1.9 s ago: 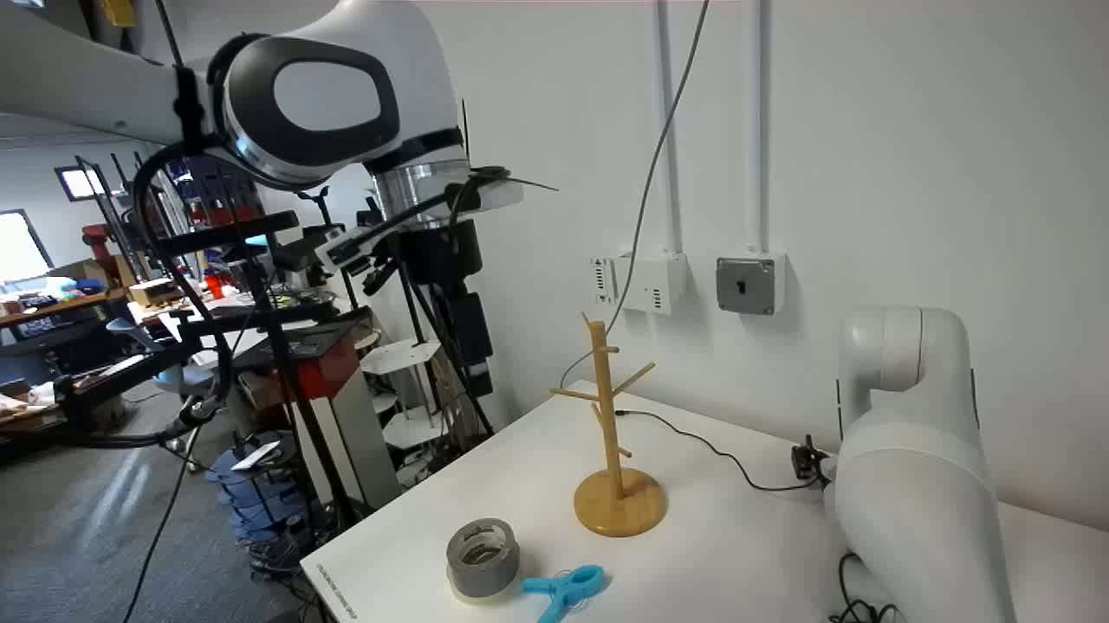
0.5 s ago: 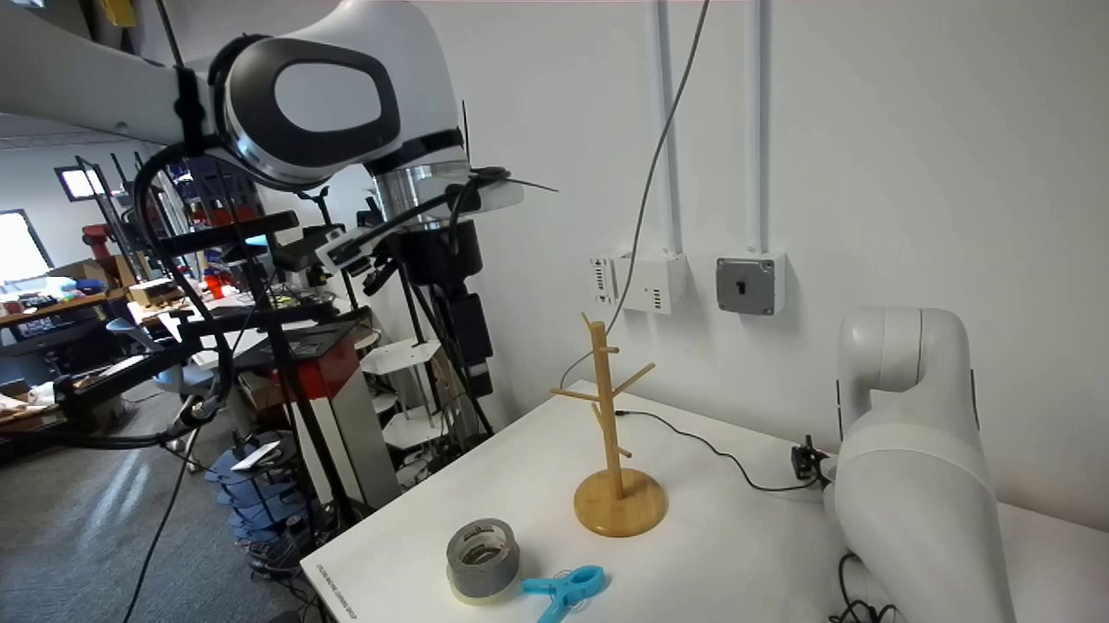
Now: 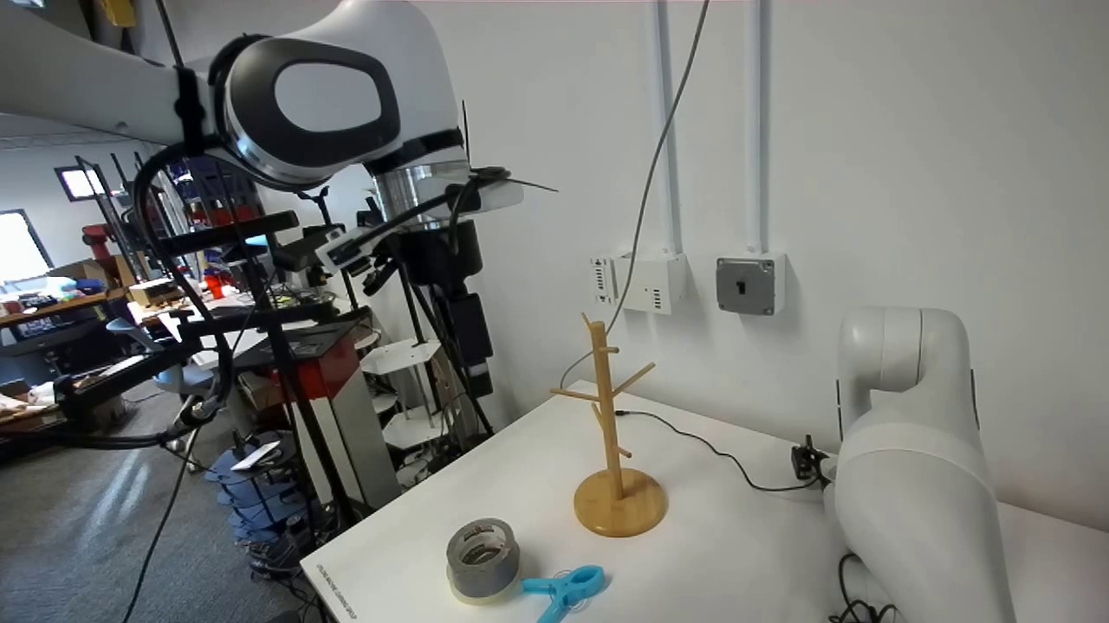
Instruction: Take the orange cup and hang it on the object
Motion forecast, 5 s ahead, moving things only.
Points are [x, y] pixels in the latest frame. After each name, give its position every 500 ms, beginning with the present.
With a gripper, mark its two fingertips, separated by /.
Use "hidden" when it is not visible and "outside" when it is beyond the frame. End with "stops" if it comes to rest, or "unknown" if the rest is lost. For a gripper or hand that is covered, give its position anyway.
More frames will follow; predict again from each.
gripper: [484, 393]/[466, 368] [491, 398]/[472, 373] [534, 434]/[513, 401] [578, 481]/[554, 441] [596, 511]/[575, 461] [596, 522]/[574, 472] [599, 615]/[573, 558] outside/[581, 608] outside/[581, 613] outside outside

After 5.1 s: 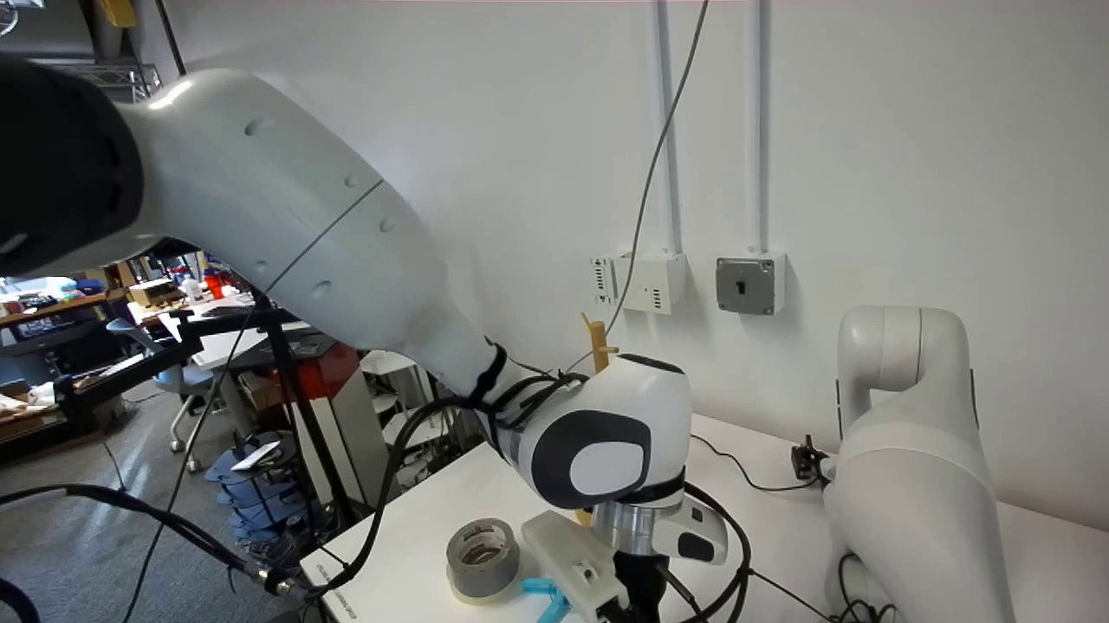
orange cup: hidden hidden hidden hidden hidden hidden hidden [596, 552] [612, 528] [620, 485] [617, 438]
gripper: outside outside outside outside outside outside [620, 574]/[618, 572] [610, 566]/[608, 564] [625, 546]/[622, 544] [649, 491]/[645, 490] [641, 426]/[637, 426]

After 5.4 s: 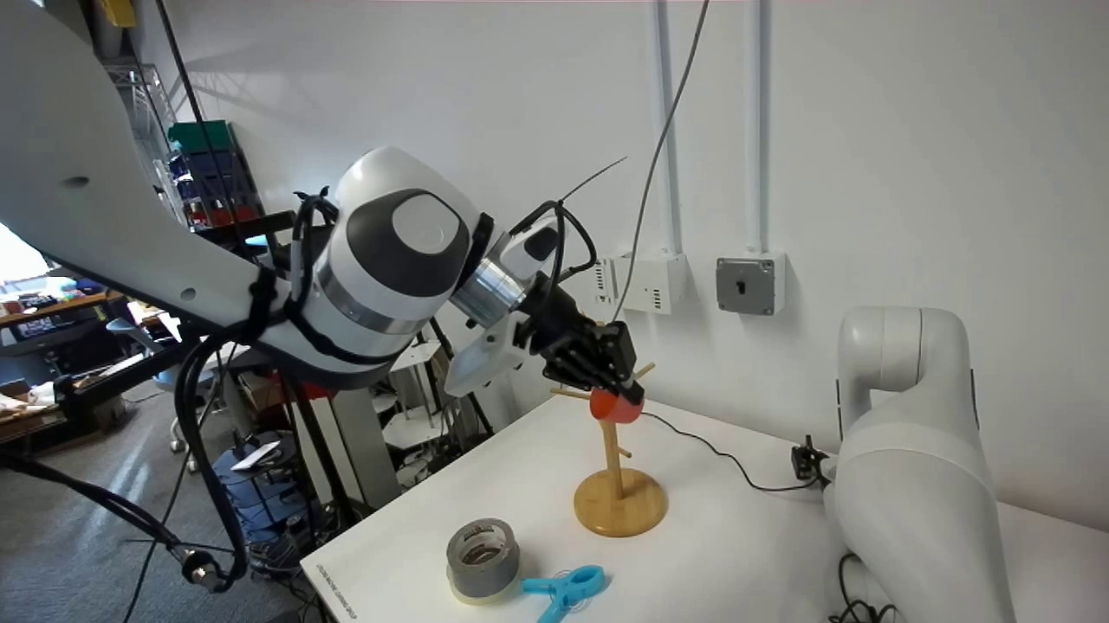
orange cup: [615, 400] [618, 382] [621, 364] [624, 349] [627, 365] [624, 368] [621, 370] [618, 372] [614, 377] [610, 374] [603, 369]
gripper: [640, 397]/[636, 398] [643, 363]/[638, 364] [646, 339]/[642, 341] [647, 351]/[643, 352] [649, 366]/[645, 367] [648, 373]/[645, 374] [643, 374]/[640, 374] [639, 375]/[635, 376] [636, 379]/[633, 380] [632, 375]/[628, 376] [624, 370]/[620, 370]

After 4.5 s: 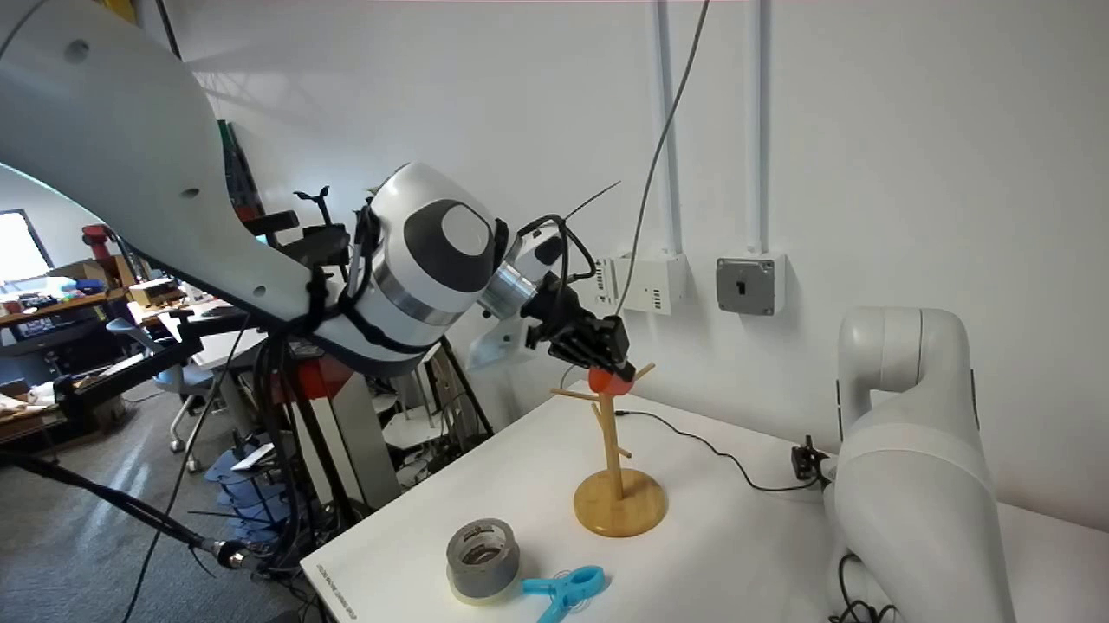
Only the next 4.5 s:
gripper: [631, 375]/[628, 376] [623, 369]/[619, 370] [616, 371]/[612, 372] [621, 374]/[602, 378] [625, 379]/[583, 384] [603, 423]/[563, 418] [565, 435]/[528, 425] [540, 425]/[503, 410] stops

